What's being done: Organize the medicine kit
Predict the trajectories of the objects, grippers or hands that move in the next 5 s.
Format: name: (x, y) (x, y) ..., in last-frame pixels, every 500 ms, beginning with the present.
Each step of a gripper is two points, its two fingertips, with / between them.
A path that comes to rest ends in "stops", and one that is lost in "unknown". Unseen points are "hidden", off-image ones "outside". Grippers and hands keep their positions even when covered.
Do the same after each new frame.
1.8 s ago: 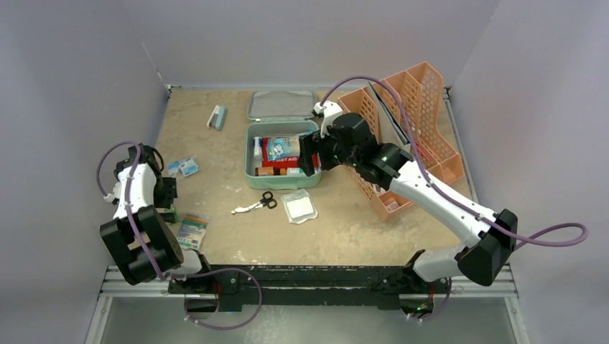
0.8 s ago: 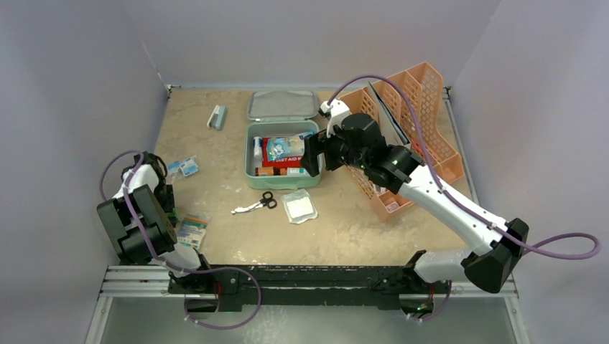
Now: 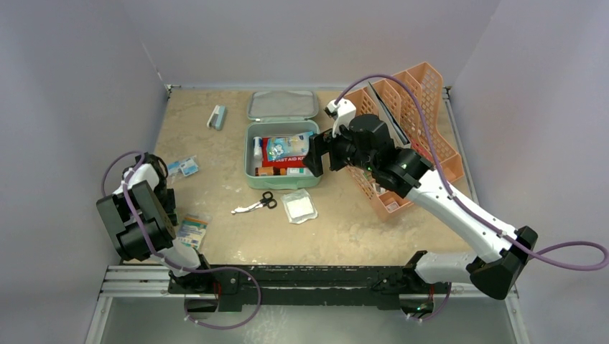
small green box: (168, 215) (171, 212) (179, 198) (196, 172) (219, 150) (242, 134) hidden hidden hidden hidden hidden
robot's left gripper: (172, 225)/(171, 210) (173, 221)/(172, 207) (180, 207)/(180, 192) (197, 181)/(204, 167) (221, 153)/(233, 145) (240, 135)/(252, 138) (252, 141)/(257, 151) (263, 152)/(264, 163) (257, 156)/(258, 167) stops
robot's right gripper: (303, 160)/(328, 147) (304, 162)/(328, 149) (304, 163)/(328, 150) (303, 164)/(327, 151) (298, 165)/(322, 153) (304, 162)/(328, 148) (311, 157)/(336, 144) (318, 154)/(344, 142) (321, 154)/(348, 142) stops

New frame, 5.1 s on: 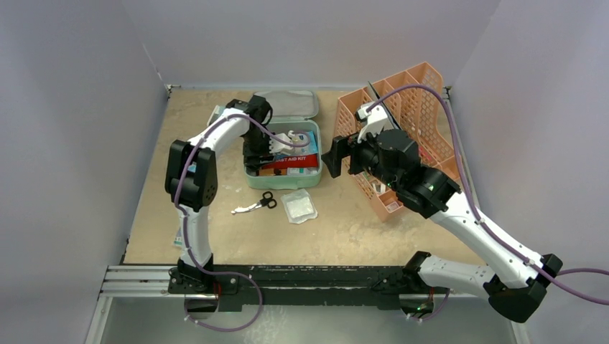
white gauze packet: (299, 206) (299, 206) (299, 206) (299, 206) (299, 206) (299, 206) (299, 206) (299, 206) (299, 206) (298, 197) (296, 184)
robot's left gripper: (257, 158)/(256, 171) (258, 158)/(257, 172) (259, 154)/(258, 172) (266, 135)/(270, 158) (249, 117)/(271, 136) (224, 155)/(249, 150) (221, 174)/(239, 161) (217, 179)/(236, 166) stops
robot's right gripper: (323, 155)/(350, 143) (324, 157)/(351, 145) (321, 163)/(347, 149) (321, 163)/(347, 149) (317, 165)/(339, 155) (296, 185)/(311, 177) (286, 200)/(295, 194) (284, 204)/(291, 200) (286, 207)/(292, 203) (290, 206)/(290, 206) (284, 199)/(284, 199)

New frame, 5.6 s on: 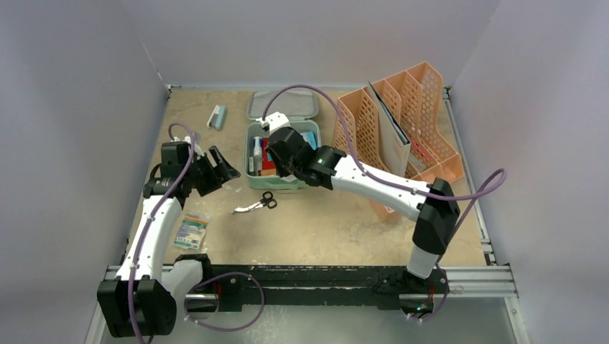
white gauze packet: (294, 168) (297, 159) (300, 149) (301, 145) stops
robot's left gripper: (223, 184)/(239, 173) (224, 185)/(241, 176) (223, 187)/(240, 178) (223, 188)/(240, 179) (217, 189)/(235, 179) (212, 190)/(231, 180) (211, 191)/(229, 180) (205, 192)/(225, 180) stops
robot's right gripper: (280, 160)/(280, 160) (289, 145)/(289, 145) (294, 140)/(294, 140) (295, 142)/(295, 142) (290, 142)/(300, 137) (279, 149)/(287, 143) (268, 190)/(268, 190) (268, 197)/(268, 197) (263, 201)/(263, 201) (269, 204)/(269, 204) (267, 225)/(267, 225)

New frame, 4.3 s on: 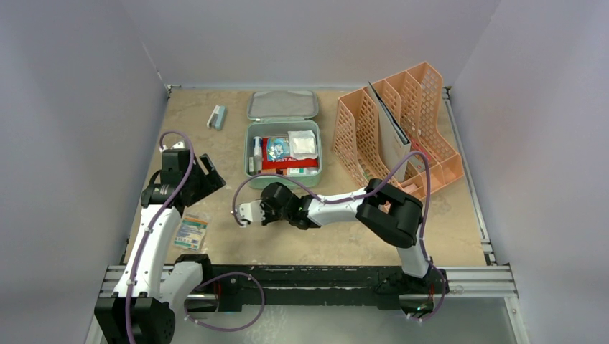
black-handled scissors: hidden (259, 212) (264, 220) (266, 224) stops
clear bag of blue wipes: hidden hidden hidden hidden hidden (183, 167) (184, 169) (191, 166) (208, 161) (226, 183) (226, 183)
robot's left gripper: (204, 193)/(224, 182) (204, 194)/(224, 182) (204, 194)/(224, 182) (200, 196)/(218, 182) (181, 173)/(197, 161) (187, 166)/(201, 161) (193, 168)/(197, 167) (195, 164)/(197, 163) (200, 145)/(201, 145) (225, 136)/(226, 136) (213, 139)/(223, 135)
robot's right gripper: (269, 204)/(269, 204) (267, 215)/(267, 215) (271, 236)/(271, 236) (264, 220)/(266, 214) (258, 213)/(264, 198) (260, 211)/(266, 198) (260, 210)/(265, 199) (259, 211)/(266, 197) (263, 211)/(280, 189) (273, 199)/(295, 177) (277, 199)/(300, 176)

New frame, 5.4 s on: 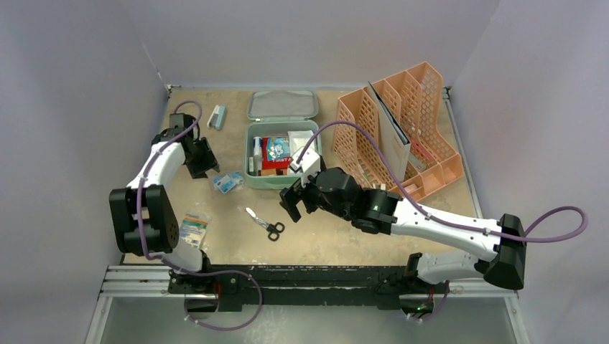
clear bag of blue wipes: (226, 183) (226, 183) (226, 183) (225, 185) (222, 184) (226, 169) (242, 144) (270, 143) (274, 143) stops
robot's left gripper: (209, 175)/(218, 170) (217, 169)/(227, 165) (224, 168)/(234, 166) (228, 174)/(237, 174) (225, 177)/(227, 177) (221, 162)/(222, 161) (242, 131)/(243, 131) (271, 128)/(273, 128) (273, 133)/(275, 132) (272, 132)/(273, 131) (269, 137)/(274, 133)

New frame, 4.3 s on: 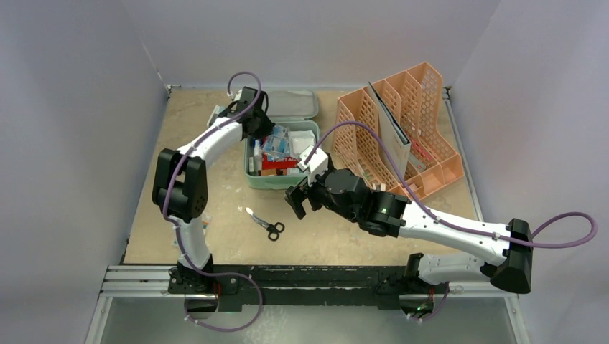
black-handled scissors: (266, 224) (266, 224) (266, 224) (266, 224) (266, 224) (266, 224) (266, 224) (266, 224) (266, 224) (265, 225) (250, 231)
robot's left gripper: (272, 132)/(273, 131) (271, 135)/(273, 134) (268, 136)/(275, 131) (276, 130)/(277, 130) (278, 145)/(279, 145) (275, 129)/(280, 128) (239, 150)/(245, 148) (238, 188)/(241, 186) (243, 204)/(244, 203) (246, 204)/(247, 203) (248, 205)/(249, 205)
robot's right gripper: (285, 197)/(308, 174) (286, 197)/(308, 174) (288, 196)/(312, 174) (286, 200)/(309, 180) (286, 200)/(308, 179) (287, 199)/(309, 179) (285, 205)/(292, 199) (275, 223)/(280, 217) (274, 227)/(279, 221) stops

